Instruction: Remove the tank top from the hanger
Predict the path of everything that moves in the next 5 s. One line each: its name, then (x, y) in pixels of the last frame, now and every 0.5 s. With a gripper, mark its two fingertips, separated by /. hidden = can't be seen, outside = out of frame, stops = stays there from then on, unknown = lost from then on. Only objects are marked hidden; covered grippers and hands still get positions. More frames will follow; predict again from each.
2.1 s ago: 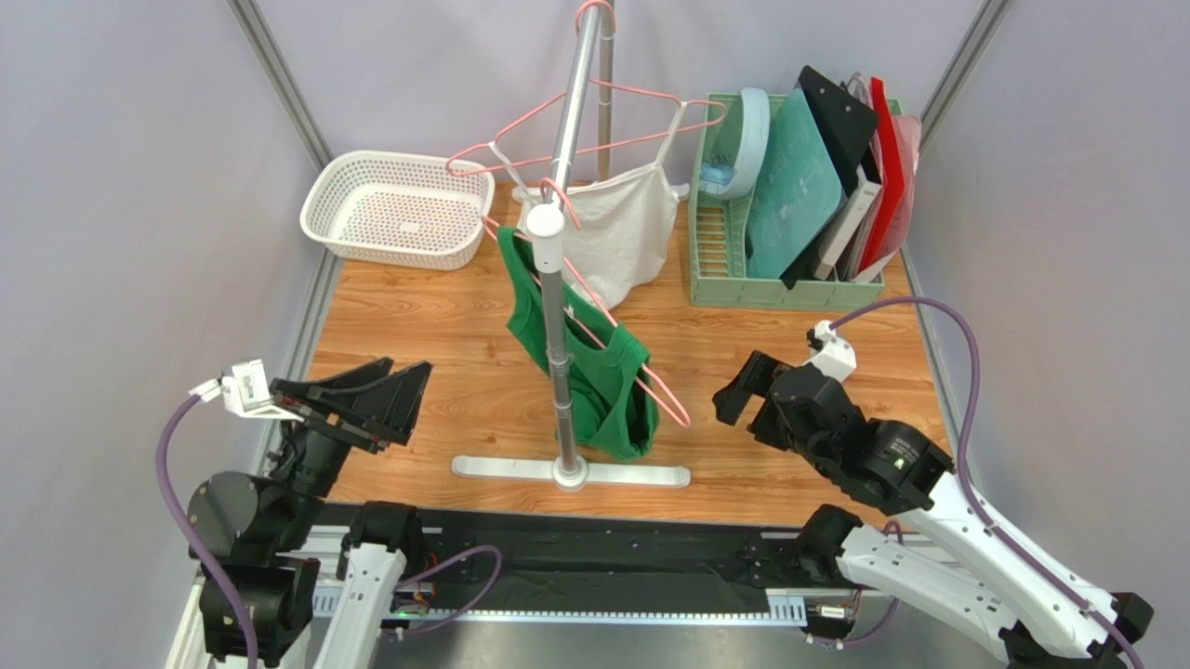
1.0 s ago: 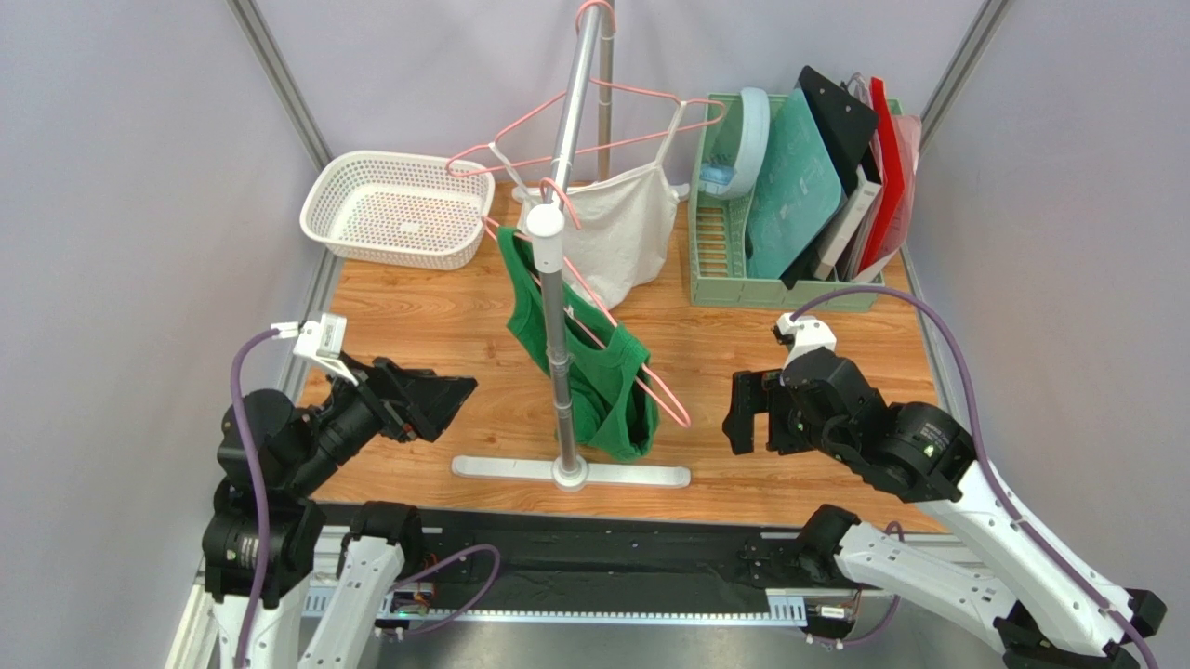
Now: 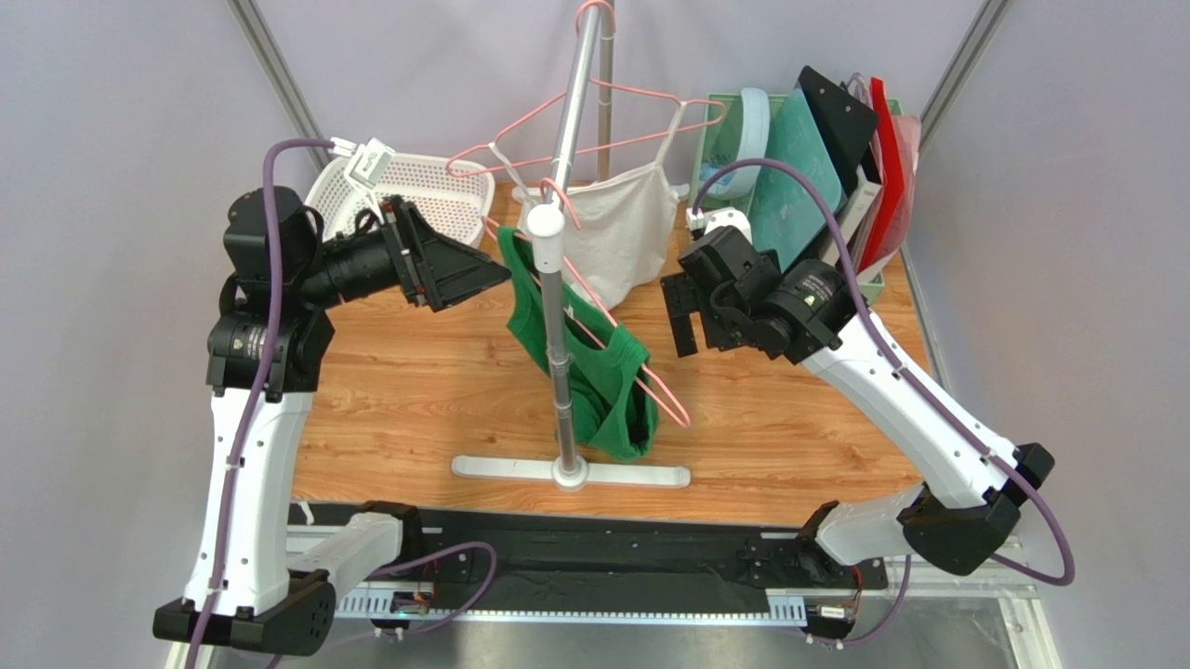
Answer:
green tank top: (584, 361) (584, 361) (584, 361) (584, 361) (589, 358) (603, 352) (606, 350) (607, 352) (592, 343) (580, 346) (575, 355)
pink wire hanger: (582, 301) (582, 301) (582, 301) (582, 301) (589, 296) (607, 281) (608, 275) (598, 266) (579, 249) (559, 250) (547, 270)
robot's left gripper: (491, 258)/(510, 269) (489, 314)/(506, 303) (463, 344)/(484, 337) (453, 366)/(475, 359) (446, 376)/(470, 370) (445, 373)/(469, 367) (445, 374)/(471, 369) (446, 376)/(473, 370) (446, 376)/(473, 371) (426, 353)/(456, 345) (439, 306)/(472, 293)
robot's right gripper: (691, 334)/(755, 318) (727, 316)/(790, 301) (679, 392)/(711, 350) (632, 378)/(667, 343) (619, 358)/(644, 335) (630, 347)/(649, 330) (628, 335)/(645, 314) (610, 318)/(626, 297) (587, 305)/(600, 284) (571, 294)/(581, 278) (569, 302)/(576, 289)

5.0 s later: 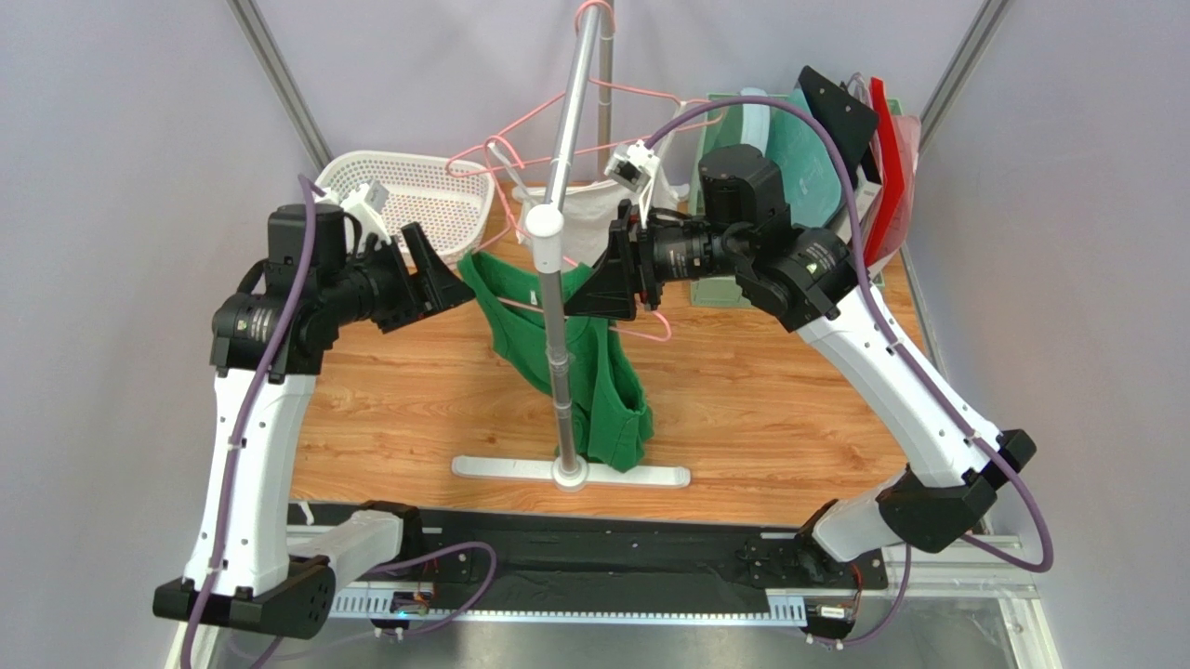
green tank top: (575, 355) (582, 368) (585, 375) (584, 376) (585, 376) (587, 372) (586, 368) (598, 380) (598, 385) stops
pink wire hanger: (547, 269) (547, 288) (553, 300) (561, 304) (569, 305) (569, 294) (553, 276) (547, 277) (545, 286) (538, 293) (533, 295)
robot's left gripper: (439, 307)/(472, 293) (460, 307)/(491, 294) (468, 329)/(492, 316) (473, 315)/(479, 312) (450, 321)/(450, 321) (473, 340)/(473, 340) (457, 347)/(477, 335) (424, 308)/(454, 309) (423, 272)/(456, 302) (447, 261)/(472, 295) (467, 261)/(477, 275)
robot's right gripper: (567, 305)/(574, 292) (568, 308)/(573, 298) (575, 320)/(579, 310) (584, 329)/(587, 319) (609, 345)/(610, 332) (602, 323)/(604, 311) (582, 299)/(585, 289) (578, 299)/(580, 290) (580, 314)/(581, 304) (571, 318)/(572, 309) (565, 325)/(565, 316)

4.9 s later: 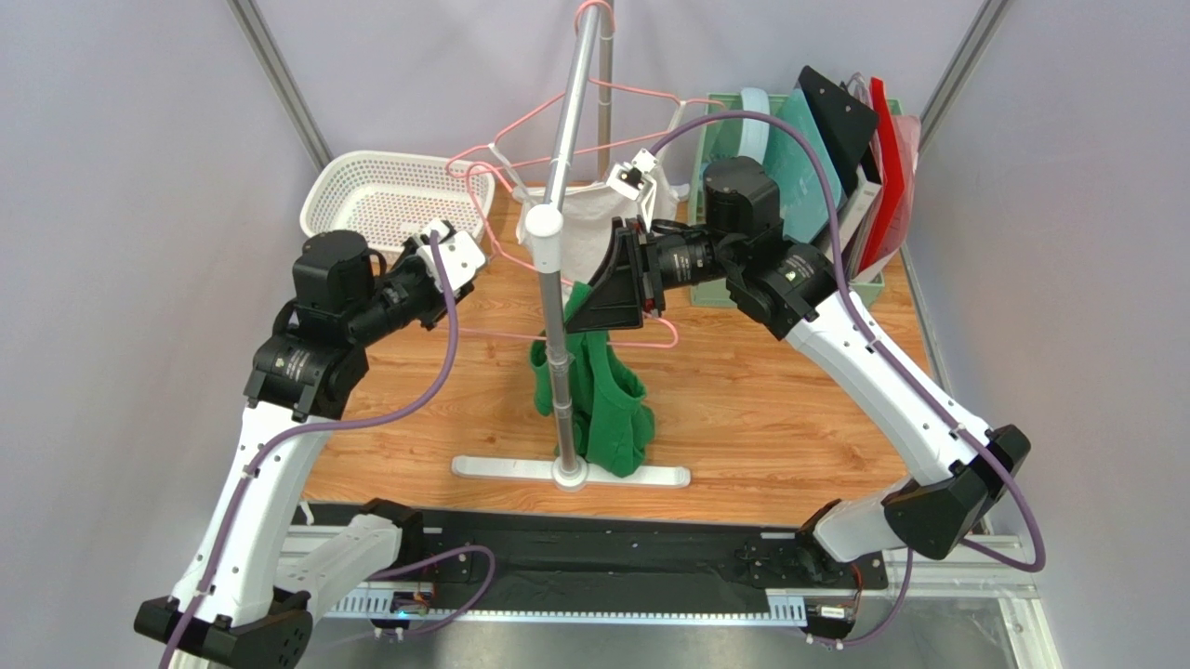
green tank top: (593, 388) (591, 387) (590, 385) (588, 370) (588, 363) (587, 365) (584, 368) (582, 358) (606, 346) (632, 378) (637, 392)
pink wire hanger: (534, 295) (532, 295) (527, 292) (515, 274) (514, 267) (516, 277) (519, 294) (511, 281) (478, 277) (452, 264) (520, 220)
robot's left gripper: (463, 260)/(475, 276) (473, 266)/(473, 266) (464, 266)/(464, 266) (444, 263)/(444, 263) (442, 261)/(442, 261) (439, 274)/(439, 274) (444, 298)/(444, 298) (438, 283)/(438, 283) (398, 291)/(398, 291) (359, 284)/(359, 284) (431, 218)/(431, 218)
robot's right gripper: (566, 324)/(566, 314) (565, 326)/(565, 317) (562, 317)/(565, 308) (580, 296)/(611, 272) (631, 343)/(663, 307) (598, 345)/(627, 306) (576, 366)/(594, 335) (593, 342)/(595, 340) (614, 307)/(614, 307) (626, 308)/(626, 308) (621, 326)/(621, 326)

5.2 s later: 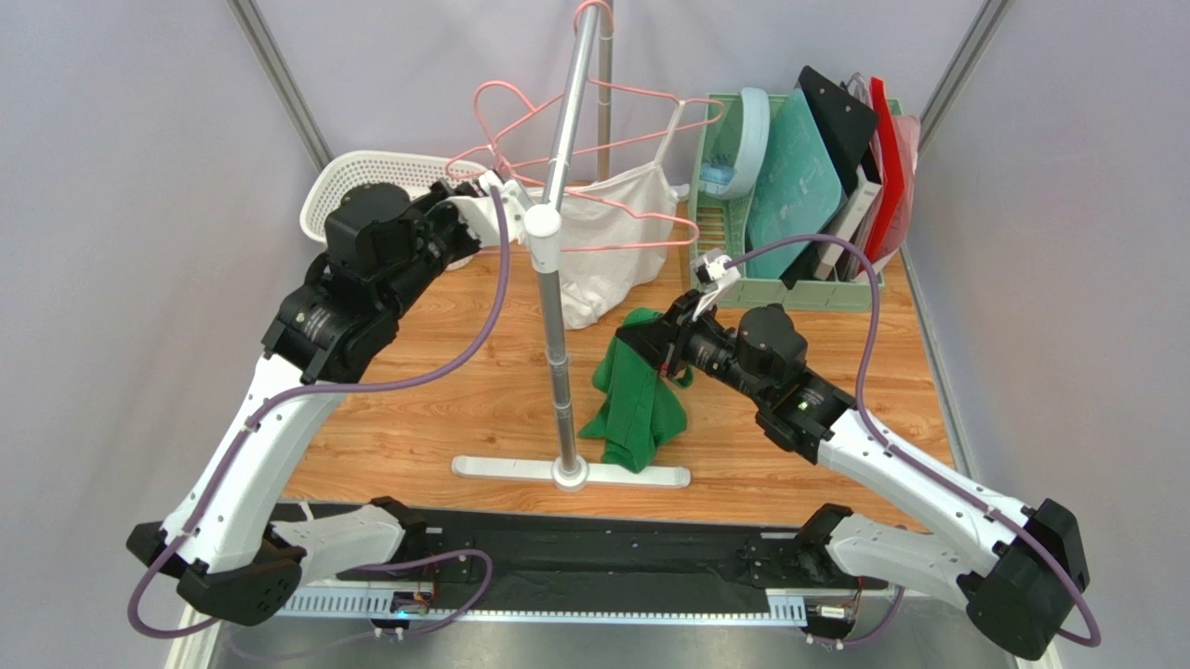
green tank top: (638, 396) (638, 396) (638, 396) (638, 396) (637, 396) (634, 394) (620, 384) (611, 378) (597, 377) (578, 382) (552, 388)
pink wire hanger: (552, 201) (571, 201) (580, 201) (580, 212) (584, 209) (571, 222) (595, 208) (597, 204) (599, 201) (592, 208) (573, 221)
robot's left gripper: (460, 194)/(460, 194) (482, 178)/(482, 178) (492, 166)/(492, 166) (493, 170)/(493, 170) (452, 166)/(483, 210) (400, 266)/(457, 297) (516, 348)/(547, 368) (553, 361)/(578, 392) (562, 357)/(585, 393) (565, 370)/(571, 379) (535, 372)/(535, 372)
robot's right gripper: (620, 329)/(621, 329) (620, 331)/(620, 331) (621, 330)/(621, 330) (620, 331)/(621, 331) (620, 331)/(620, 331) (614, 334)/(614, 333) (602, 319)/(602, 319) (585, 307)/(585, 307) (562, 314)/(562, 314) (537, 326)/(538, 326) (536, 333)/(541, 332)

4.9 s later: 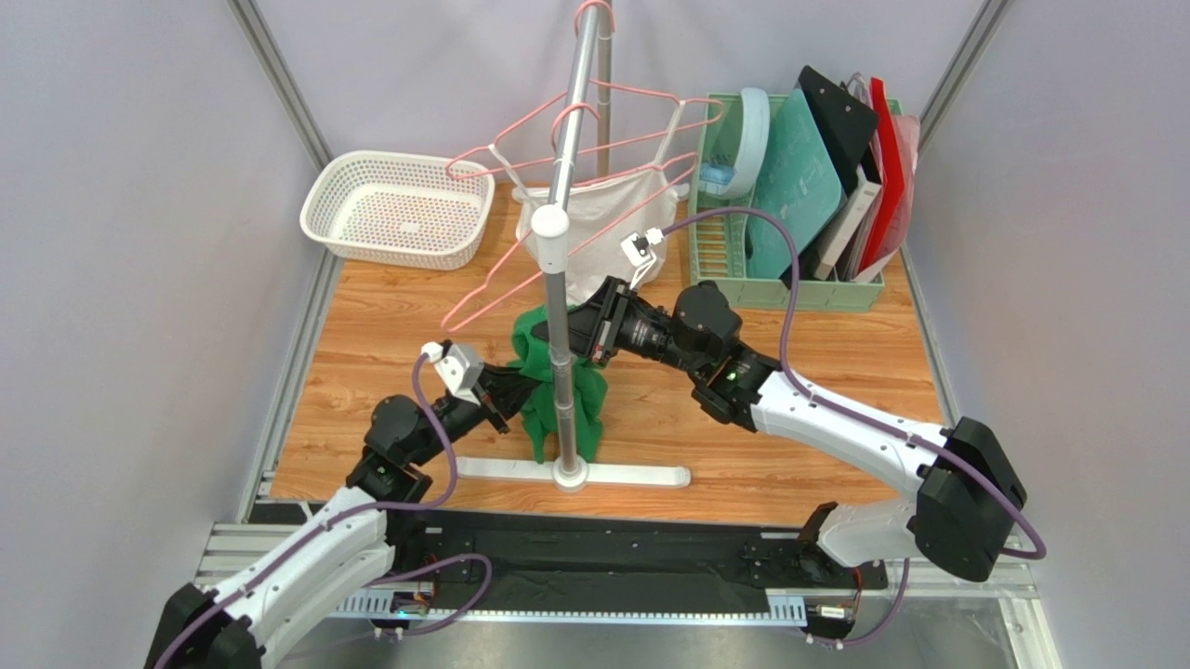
green tank top: (560, 385) (527, 400) (455, 388) (386, 232) (395, 212) (384, 192) (416, 201) stops
robot's left gripper: (546, 370)/(546, 370) (494, 378)/(494, 378) (427, 355)/(427, 355) (353, 194)/(353, 194) (369, 162)/(369, 162) (353, 150)/(353, 150) (396, 166)/(396, 166) (377, 198)/(383, 151) (383, 234)/(392, 186) (415, 332)/(434, 294) (433, 328)/(460, 310)
robot's right gripper: (533, 328)/(534, 328) (564, 352)/(591, 345) (632, 394)/(660, 383) (673, 422)/(700, 408) (698, 423)/(727, 406) (698, 425)/(728, 406) (699, 416)/(733, 397) (695, 415)/(728, 398) (714, 410)/(751, 401) (708, 359)/(749, 365) (720, 296)/(758, 301)

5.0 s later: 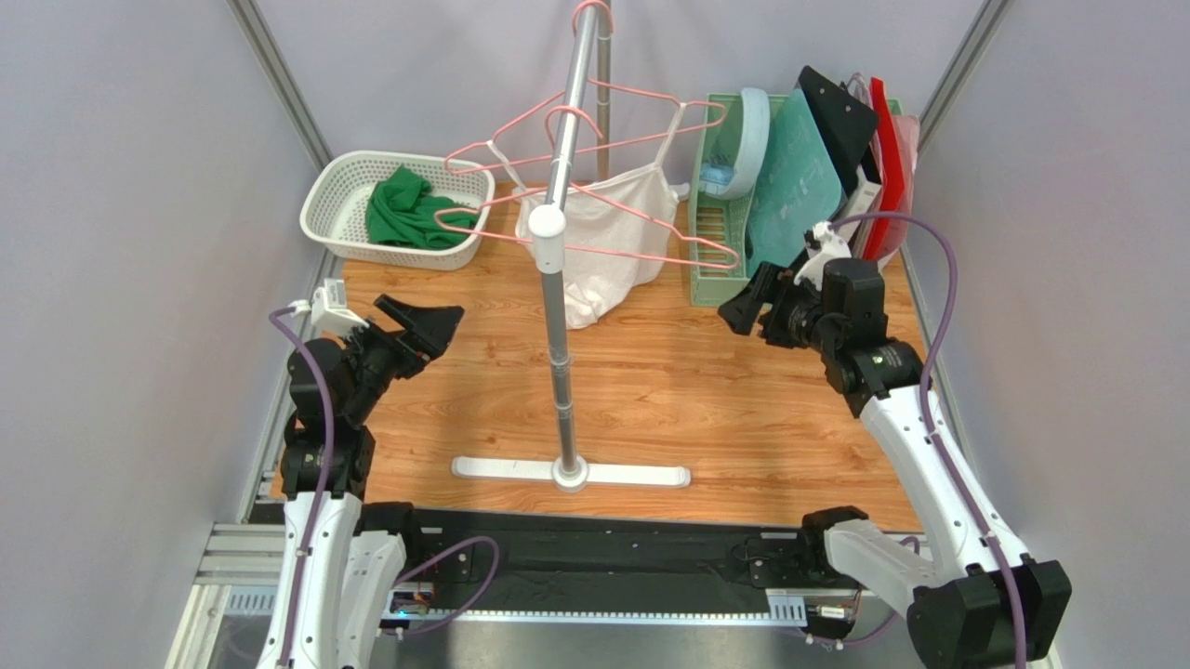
white tank top: (602, 230) (602, 230) (602, 230) (602, 230) (602, 230) (591, 232) (582, 225) (578, 217) (571, 214) (554, 204) (519, 201)
pink wire hanger: (586, 115) (586, 115) (586, 115) (586, 115) (585, 115) (576, 117) (573, 106) (573, 100) (564, 102) (541, 89) (514, 77)
robot's left gripper: (431, 327)/(458, 308) (427, 329)/(460, 319) (419, 346)/(456, 339) (421, 354)/(457, 350) (421, 363)/(458, 359) (420, 365)/(457, 361) (418, 368)/(456, 364) (417, 370)/(456, 366) (414, 371)/(454, 366) (408, 369)/(449, 365) (404, 375)/(444, 366)
robot's right gripper: (720, 309)/(757, 317) (723, 191)/(762, 179) (719, 156)/(752, 130) (711, 137)/(740, 102) (694, 130)/(719, 93) (674, 132)/(686, 108) (662, 142)/(665, 134) (659, 138)/(659, 138) (656, 135)/(656, 135) (642, 132)/(642, 132) (613, 113)/(613, 113)

